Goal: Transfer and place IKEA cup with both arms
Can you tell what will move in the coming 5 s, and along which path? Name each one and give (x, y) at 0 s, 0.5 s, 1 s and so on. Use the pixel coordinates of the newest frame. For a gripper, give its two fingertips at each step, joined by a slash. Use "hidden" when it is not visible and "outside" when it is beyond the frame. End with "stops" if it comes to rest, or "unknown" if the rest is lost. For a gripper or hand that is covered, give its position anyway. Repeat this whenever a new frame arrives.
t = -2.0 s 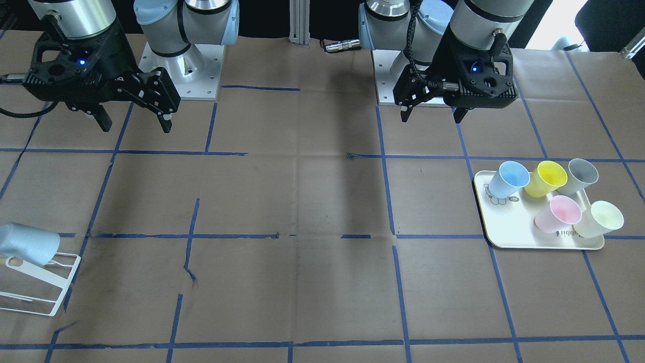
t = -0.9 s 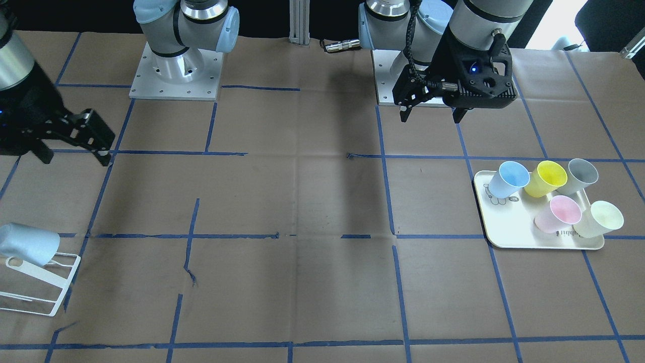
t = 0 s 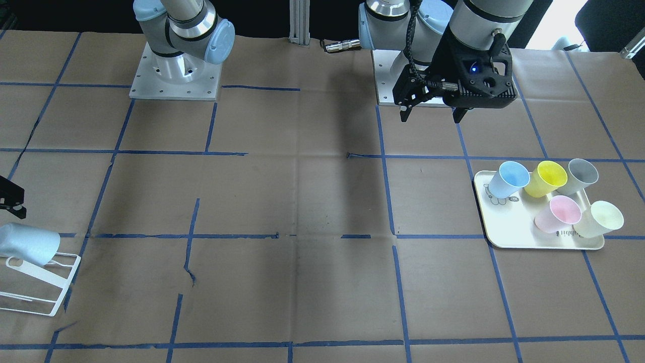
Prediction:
light blue cup: (27, 243) (27, 246) (27, 248) (29, 248) (31, 247) (26, 239) (20, 230) (14, 221) (12, 185) (75, 150) (149, 116)
robot's right gripper: (21, 214)/outside (29, 228)/outside (37, 237)/outside (35, 235)/outside (45, 229)/(2, 243) (43, 231)/(3, 243) (34, 228)/(1, 238) (17, 207)/outside (8, 165)/outside (78, 125)/(51, 143) (149, 80)/(140, 106)

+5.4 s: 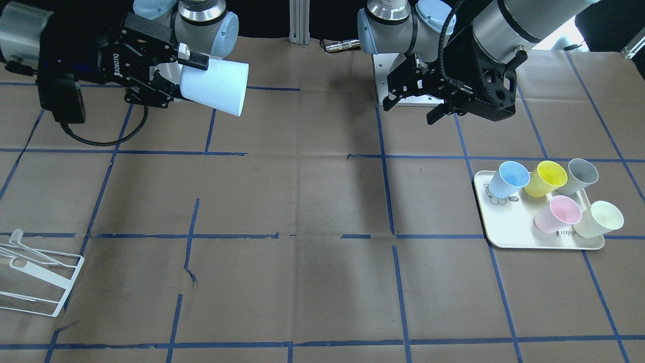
light blue cup: (215, 86) (234, 88) (254, 91) (268, 93) (268, 92) (267, 91) (266, 91) (267, 92) (273, 96) (284, 103) (335, 123)
robot's left gripper: (427, 120)/(387, 108) (402, 111)/(374, 94) (365, 103)/(349, 79) (342, 89)/(337, 53) (328, 93)/(322, 51) (308, 104)/(298, 64) (292, 100)/(282, 65) (277, 87)/(272, 74) (276, 80)/(276, 78) (279, 80)/(278, 78) (331, 120)/(330, 119)
robot's right gripper: (209, 66)/(203, 95) (239, 79)/(235, 106) (256, 76)/(252, 103) (260, 74)/(256, 102) (259, 74)/(255, 102) (258, 73)/(255, 101) (259, 73)/(255, 100) (259, 72)/(255, 100) (258, 71)/(254, 100) (247, 69)/(244, 103) (201, 93)/(201, 122)

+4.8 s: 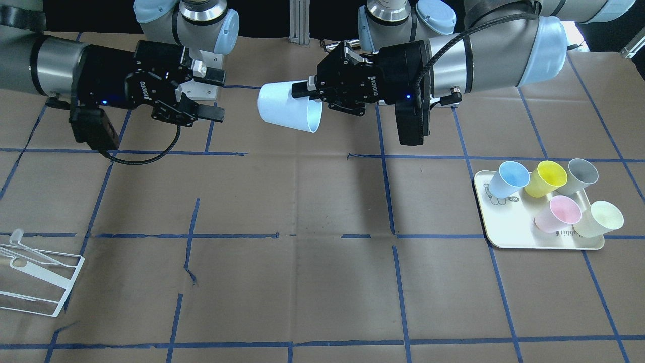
light blue cup: (290, 106) (384, 141) (461, 175) (511, 200) (517, 208) (523, 216) (521, 216) (517, 215) stops
robot's left gripper: (297, 96)/(296, 95) (377, 137)/(376, 136) (460, 171)/(459, 171) (510, 203)/(509, 203) (528, 219)/(527, 218) (515, 214)/(514, 214) (509, 215)/(506, 214) (528, 218)/(497, 208) (536, 196)/(496, 182) (479, 161)/(431, 151) (437, 144)/(388, 137)
robot's right gripper: (222, 82)/(222, 114) (192, 111)/(180, 132) (204, 149)/(164, 153) (190, 159)/(142, 157) (180, 157)/(130, 153) (175, 154)/(123, 149) stops

